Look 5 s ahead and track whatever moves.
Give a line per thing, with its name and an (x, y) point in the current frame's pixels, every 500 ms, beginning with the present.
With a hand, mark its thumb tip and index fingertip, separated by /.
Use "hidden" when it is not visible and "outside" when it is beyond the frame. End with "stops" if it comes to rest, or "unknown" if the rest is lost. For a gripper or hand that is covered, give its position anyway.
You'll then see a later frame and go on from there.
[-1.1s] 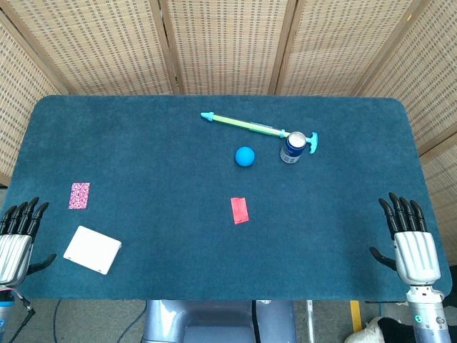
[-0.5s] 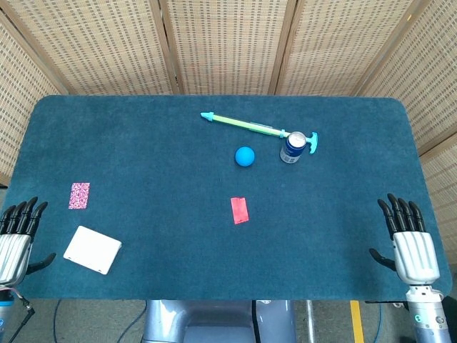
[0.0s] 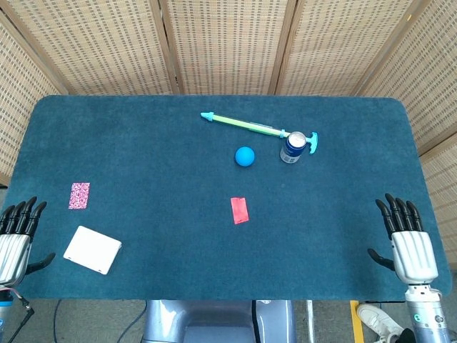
left robot hand: (54, 254)/(46, 202) (51, 252)/(40, 200) (49, 249)/(38, 197) (46, 247)/(33, 195) (44, 247)/(31, 194) (44, 246)/(30, 194) (43, 246)/(29, 194) (44, 245)/(30, 194) stops
right robot hand: (368, 249)/(376, 200) (340, 245)/(338, 196) (293, 233)/(287, 184) (259, 231)/(252, 183) (250, 228)/(243, 184) (247, 227)/(241, 185) (246, 227)/(240, 186) (243, 224)/(238, 184) (241, 218)/(235, 182) (242, 202)/(234, 177) (244, 208)/(236, 180)

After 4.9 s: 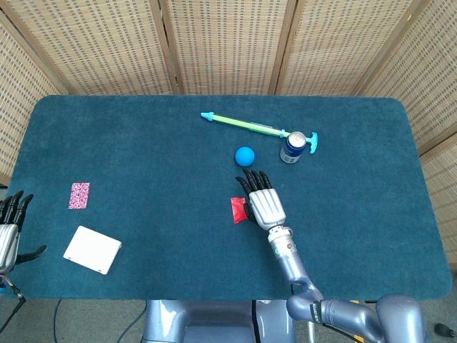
red strip of tape: (239, 210) (239, 210) (239, 210) (239, 210) (239, 208) (240, 208) (240, 208) (240, 208) (239, 207) (237, 201) (243, 191)
right robot hand: (244, 204)/(236, 178) (243, 224)/(236, 186) (241, 227)/(234, 189) (241, 222)/(235, 186) (240, 217)/(235, 189) (240, 217)/(239, 206) (241, 217)/(242, 212) (241, 217)/(242, 212) (241, 216)/(241, 212) (239, 205)/(240, 201) (246, 194)/(248, 190)

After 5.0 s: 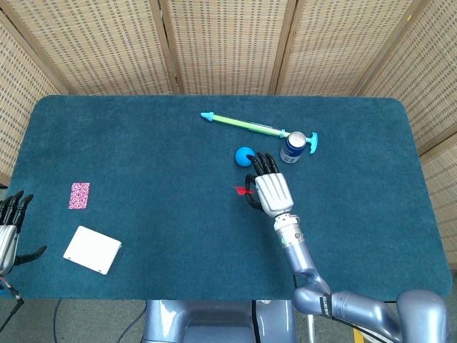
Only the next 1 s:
red strip of tape: (243, 191) (256, 207) (257, 239)
right robot hand: (246, 194)/(248, 190) (261, 210)/(262, 207) (266, 243)/(268, 239)

